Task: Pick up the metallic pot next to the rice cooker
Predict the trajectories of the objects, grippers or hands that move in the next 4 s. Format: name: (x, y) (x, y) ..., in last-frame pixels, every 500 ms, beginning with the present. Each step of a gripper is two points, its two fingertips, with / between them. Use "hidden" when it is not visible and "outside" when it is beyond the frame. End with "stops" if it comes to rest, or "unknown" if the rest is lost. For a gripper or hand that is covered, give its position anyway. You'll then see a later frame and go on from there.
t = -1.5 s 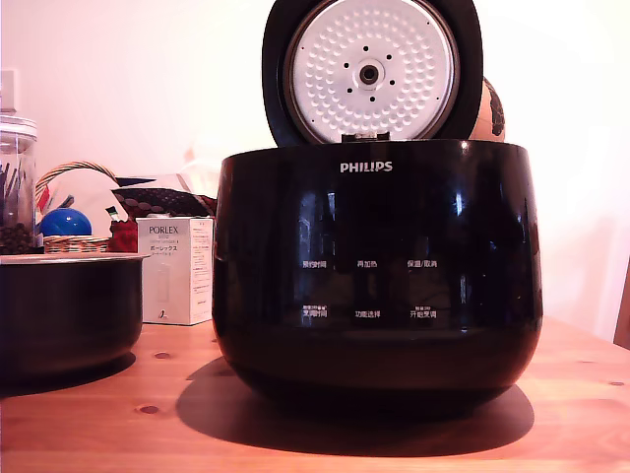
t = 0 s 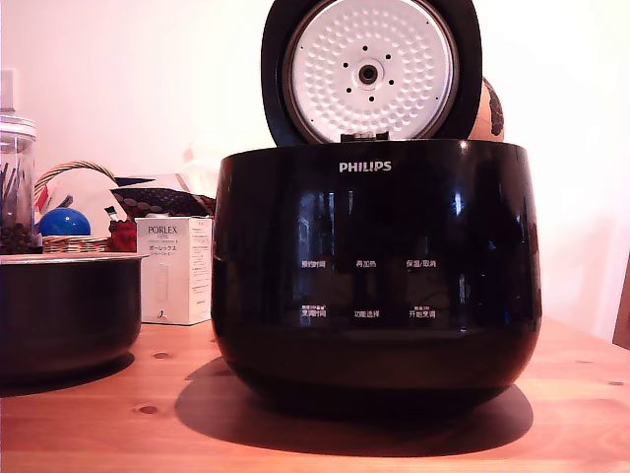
dark metallic pot: (59, 319) (59, 319) (59, 319) (59, 319) (60, 319) (62, 318) (64, 317) (58, 290) (53, 241)
black robot gripper: outside outside (0, 195)/(2, 180) (3, 251)/(20, 236) (11, 281)/(32, 267) (20, 284)/(35, 271) (30, 287)/(38, 276) (16, 258)/(23, 246) (3, 206)/(8, 193)

